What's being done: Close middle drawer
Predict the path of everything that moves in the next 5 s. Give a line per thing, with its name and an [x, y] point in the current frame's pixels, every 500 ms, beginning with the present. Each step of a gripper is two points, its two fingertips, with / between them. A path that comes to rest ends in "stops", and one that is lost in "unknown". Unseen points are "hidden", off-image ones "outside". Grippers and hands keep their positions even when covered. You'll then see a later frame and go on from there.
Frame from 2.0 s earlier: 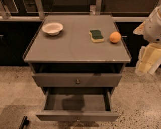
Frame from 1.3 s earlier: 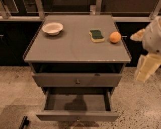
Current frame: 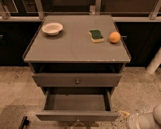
robot gripper: [120, 111]/[122, 128] [115, 119]/[116, 128] [112, 127]/[113, 128] [114, 126]/[114, 128] [116, 124]/[116, 127] [115, 123]/[115, 125] [112, 118]/[112, 120] [109, 114]/[109, 116] [109, 114]/[109, 116] stops

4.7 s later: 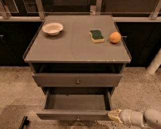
gray drawer with metal knob: [78, 104] [78, 104] [78, 103] [78, 102] [78, 100] [78, 98] [78, 97] [78, 93] [78, 91] stops
robot gripper: [108, 113]/[108, 115] [107, 113]/[108, 115] [107, 114]/[107, 116] [106, 114]/[106, 116] [105, 111]/[106, 113] [104, 109]/[105, 111] [102, 107]/[103, 109] [101, 101]/[101, 103] [99, 98]/[99, 99] [98, 96]/[99, 98] [103, 100]/[103, 102]

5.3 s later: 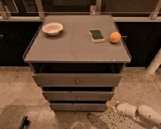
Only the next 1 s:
robot gripper: [106, 103]/[107, 105] [108, 101]/[105, 106] [110, 99]/[103, 107]

